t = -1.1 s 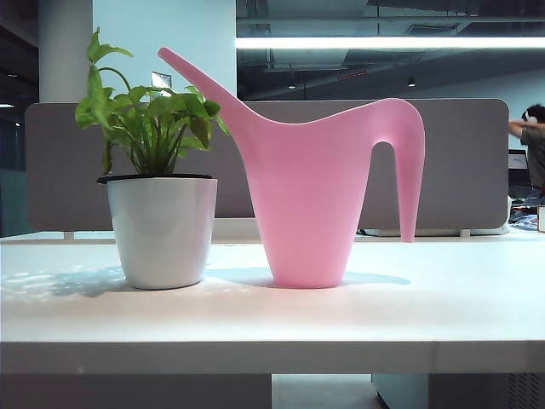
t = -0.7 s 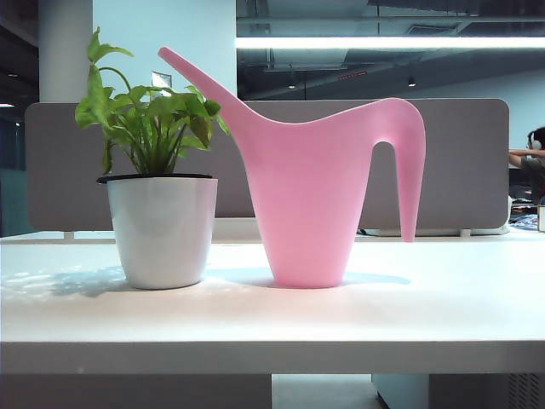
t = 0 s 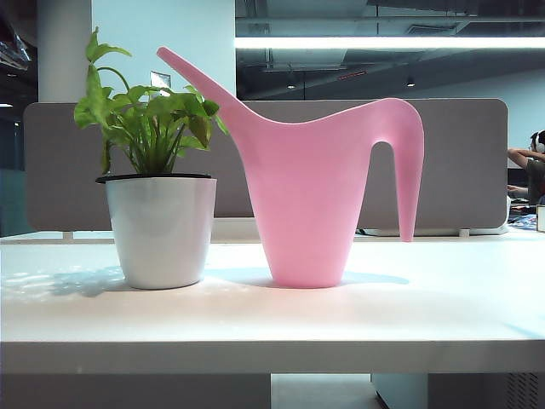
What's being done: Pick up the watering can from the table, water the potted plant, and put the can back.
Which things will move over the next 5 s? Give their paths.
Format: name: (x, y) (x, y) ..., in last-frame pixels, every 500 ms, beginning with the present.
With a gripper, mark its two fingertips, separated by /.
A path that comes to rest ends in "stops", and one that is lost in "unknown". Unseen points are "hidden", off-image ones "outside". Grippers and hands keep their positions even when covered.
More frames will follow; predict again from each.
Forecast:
pink watering can: (308, 176) (308, 176) (309, 176) (311, 176) (330, 113) (359, 51) (391, 44) (394, 28) (387, 28) (358, 54) (335, 117)
robot's right gripper: outside (397, 122)/(443, 118) (371, 175)/(422, 169) (385, 173)/(407, 171) (389, 99)/(403, 93) outside outside outside outside outside (407, 103)/(423, 102)

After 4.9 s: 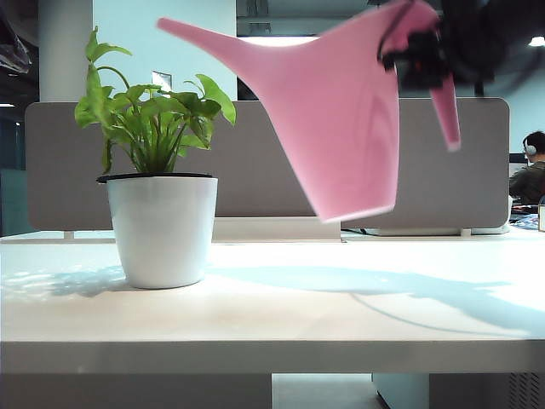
pink watering can: (330, 101) (330, 142) (321, 166) (311, 176) stops
robot's left gripper: (24, 60)/(24, 60) (24, 61)/(24, 61) (23, 60)/(23, 60) (9, 25)/(9, 25) outside outside outside outside stops
robot's right gripper: (405, 83)/(421, 82) (395, 153)/(411, 152) (382, 165)/(406, 164) (372, 176)/(429, 174) (385, 110)/(447, 113) (423, 87)/(424, 87) (414, 149)/(416, 150) (458, 219)/(460, 219) (464, 237)/(465, 237) (543, 120)/outside outside

